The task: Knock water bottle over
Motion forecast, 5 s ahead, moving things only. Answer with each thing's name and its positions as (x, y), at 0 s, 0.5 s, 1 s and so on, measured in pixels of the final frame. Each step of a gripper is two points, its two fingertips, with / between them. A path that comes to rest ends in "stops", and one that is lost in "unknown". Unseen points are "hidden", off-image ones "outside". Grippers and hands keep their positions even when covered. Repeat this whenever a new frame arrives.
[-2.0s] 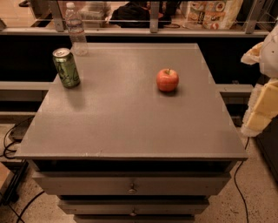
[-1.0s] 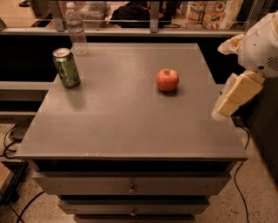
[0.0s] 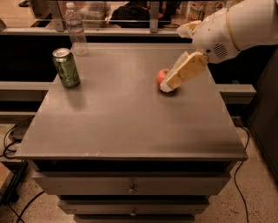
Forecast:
robot gripper: (164, 88)/(178, 31) (144, 78)/(164, 28) (124, 69)/(150, 24) (106, 62)/(137, 24) (94, 56)/(129, 24) (92, 55)/(128, 23) (89, 52)/(125, 23) (82, 51)/(116, 23) (74, 50)/(108, 23) (68, 47)/(101, 22) (64, 46)/(98, 21)

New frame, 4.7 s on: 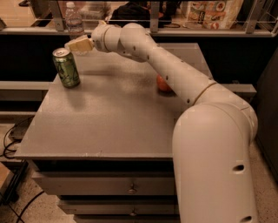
clear plastic water bottle: (76, 30) (76, 30) (76, 30) (76, 30) (76, 30) (76, 29) (75, 27) (79, 22) (96, 19) (114, 27) (128, 39)
robot gripper: (66, 46)/(99, 22) (63, 45)/(97, 21) (60, 44)/(94, 21) (57, 44)/(92, 21) (56, 43)/(91, 21) (61, 37)/(87, 22) (65, 32)/(83, 23) (72, 26)/(84, 20) (88, 22)/(100, 15) (107, 31)/(118, 23) (120, 43)/(131, 34)

